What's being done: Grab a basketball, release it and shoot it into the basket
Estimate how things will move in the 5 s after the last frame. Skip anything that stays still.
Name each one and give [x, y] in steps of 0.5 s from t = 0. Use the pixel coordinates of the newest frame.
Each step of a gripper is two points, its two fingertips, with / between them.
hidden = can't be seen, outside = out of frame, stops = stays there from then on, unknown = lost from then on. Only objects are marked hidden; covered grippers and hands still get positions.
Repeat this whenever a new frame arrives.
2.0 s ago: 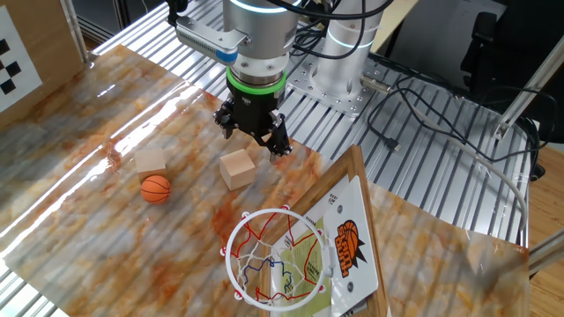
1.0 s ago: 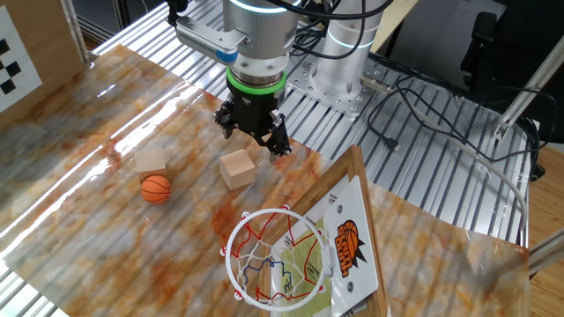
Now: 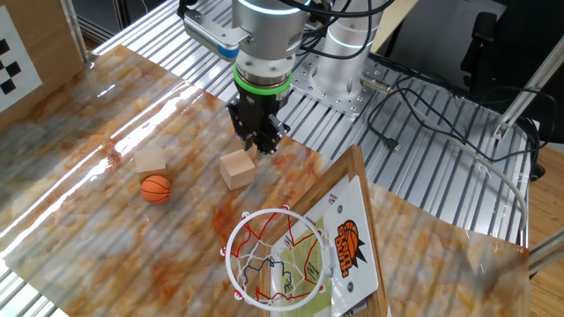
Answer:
gripper: [260, 156]/[250, 149] [255, 153]/[255, 153] [254, 156]/[254, 156] [248, 160]/[248, 160] [240, 164]/[240, 164] [225, 171]/[225, 171] [213, 177]/[213, 177] [197, 180]/[197, 180] [180, 184]/[184, 177] [164, 192]/[177, 176] [150, 190]/[168, 171]

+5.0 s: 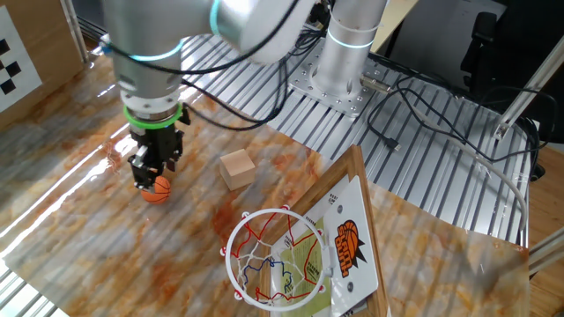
gripper: [150, 190]/[168, 171] [149, 186]/[167, 167] [149, 185]/[167, 167] [150, 185]/[166, 166] [156, 179]/[162, 172] [158, 178]/[158, 178] [160, 177]/[160, 177] [160, 176]/[160, 176] [159, 177]/[159, 177] [159, 177]/[159, 177] [157, 181]/[162, 173]

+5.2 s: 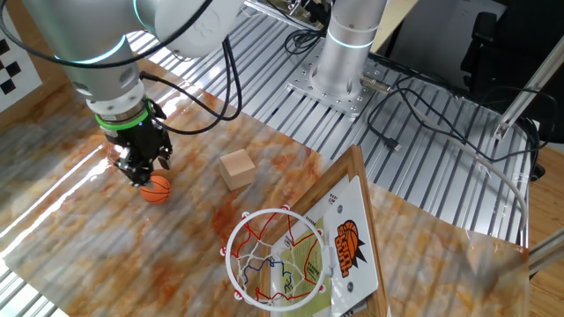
small orange basketball: [155, 189] [155, 189] [155, 189] [155, 189] [155, 189] [155, 188] [160, 185] [168, 182] [190, 178] [227, 168] [232, 167]
gripper: [155, 183]/[163, 173] [150, 191]/[168, 171] [148, 198]/[166, 179] [145, 202]/[166, 180] [146, 201]/[165, 178] [150, 196]/[163, 179] [152, 195]/[163, 178] [166, 192]/[170, 172] [191, 187]/[186, 168] [234, 176]/[222, 158] [251, 174]/[237, 155]

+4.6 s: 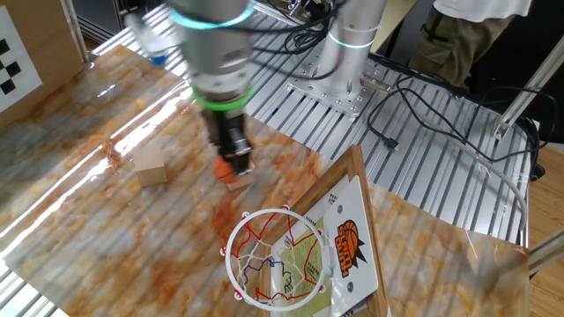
small orange basketball: [227, 168] [234, 167] [240, 166] [240, 166] [240, 166] [240, 167] [240, 167] [251, 169] [264, 170] [272, 170] [272, 171]
gripper: [238, 175]/[225, 157] [251, 174]/[237, 155] [253, 171]/[236, 155] [254, 171]/[236, 157] [253, 172]/[234, 158] [253, 172]/[233, 160] [254, 171]/[234, 158] [260, 172]/[241, 159] [276, 174]/[257, 159] [287, 175]/[267, 160] [287, 176]/[267, 161]

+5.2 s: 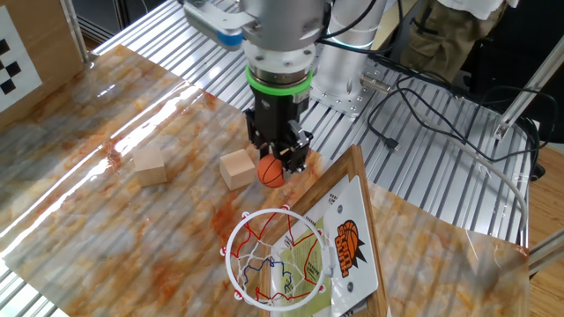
small orange basketball: [271, 171] [272, 170] [274, 167] [278, 158] [290, 160] [298, 166] [306, 180] [309, 186] [309, 185] [309, 184] [310, 192]
gripper: [287, 176]/[267, 160] [287, 176]/[267, 160] [287, 175]/[266, 161] [291, 162]/[269, 147] [302, 165]/[279, 147] [321, 173]/[297, 153] [327, 192]/[304, 170] [327, 192]/[303, 170] [327, 190]/[302, 171] [328, 192]/[301, 174] [328, 194]/[302, 176]

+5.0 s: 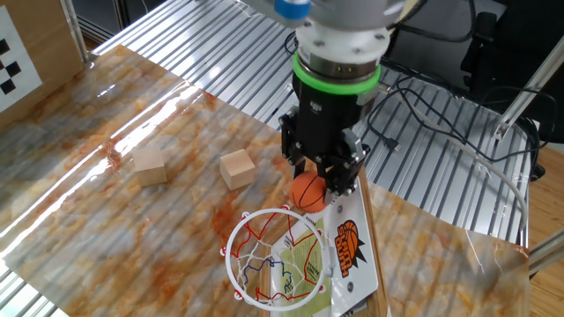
small orange basketball: [310, 192] [306, 212] [299, 225] [291, 237] [273, 250] [234, 275] [203, 295] hidden hidden hidden hidden
gripper: [329, 197]/[302, 178] [327, 216]/[301, 195] [318, 231]/[292, 209] [309, 244]/[284, 221] [307, 249]/[283, 225] [306, 252]/[284, 227] [312, 258]/[280, 220] [320, 263]/[275, 209] [318, 263]/[280, 217] [322, 262]/[283, 221] [312, 233]/[293, 218]

